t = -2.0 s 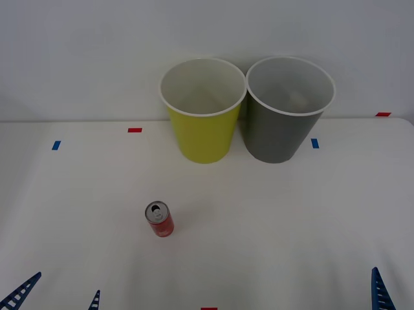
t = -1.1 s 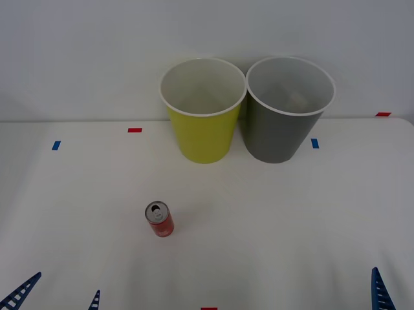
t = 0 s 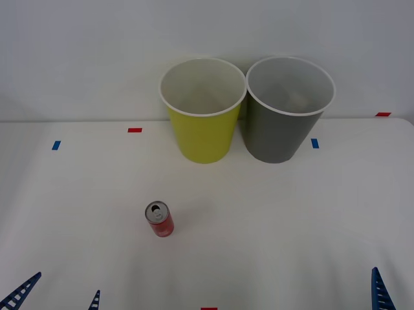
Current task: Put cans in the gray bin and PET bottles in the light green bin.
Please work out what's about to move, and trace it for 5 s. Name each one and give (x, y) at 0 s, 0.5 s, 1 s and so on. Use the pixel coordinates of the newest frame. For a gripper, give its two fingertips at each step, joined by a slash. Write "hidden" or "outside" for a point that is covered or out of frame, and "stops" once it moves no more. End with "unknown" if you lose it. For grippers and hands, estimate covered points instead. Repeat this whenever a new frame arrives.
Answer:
robot's left gripper: (96, 293)/(41, 276) (96, 293)/(41, 276) (96, 293)/(41, 276) (96, 293)/(41, 276) (96, 301)/(43, 283) (101, 300)/(55, 274) (122, 282)/(84, 252) (147, 260)/(114, 229) (157, 252)/(126, 220) (164, 245)/(134, 214) (167, 239)/(139, 209)

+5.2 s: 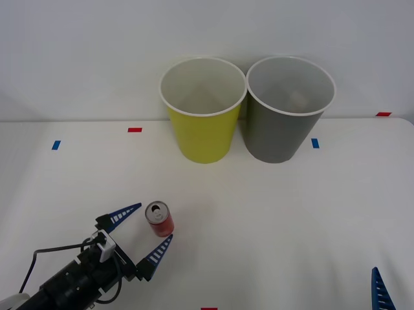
red soda can: (160, 219) (160, 220) (161, 220) (162, 221) (165, 220) (169, 192) (156, 164) (142, 125) (149, 77) (193, 48) (237, 19)
robot's left gripper: (170, 236)/(141, 207) (180, 226)/(151, 198) (181, 222)/(158, 201) (170, 214)/(169, 213) (176, 211)/(175, 210) (180, 184)/(180, 183) (168, 155)/(167, 154) (150, 116)/(148, 114) (162, 59)/(160, 57) (202, 2)/(201, 1) outside

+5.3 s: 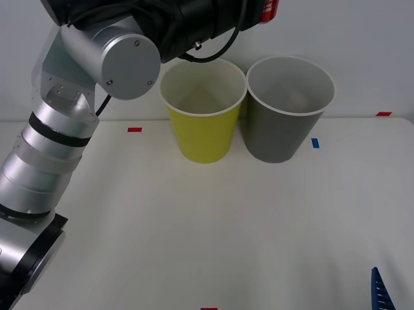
red soda can: (266, 0) (292, 3) (301, 11) (303, 17) (304, 22) (300, 51) (288, 118) hidden hidden hidden hidden
robot's left gripper: outside outside outside (319, 3)/(317, 3) (321, 10)/(320, 9) (327, 4)/outside outside (211, 25)/outside (155, 80)/(108, 55) (129, 111)/(80, 90) (125, 165)/(76, 148)

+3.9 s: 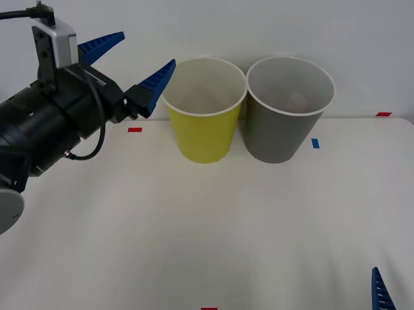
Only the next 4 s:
robot's left gripper: (167, 67)/(121, 41) (133, 106)/(85, 84) (125, 145)/(73, 126) (121, 192)/(73, 176) (102, 229)/(56, 217) (85, 260)/(33, 250) (83, 270)/(30, 260) stops

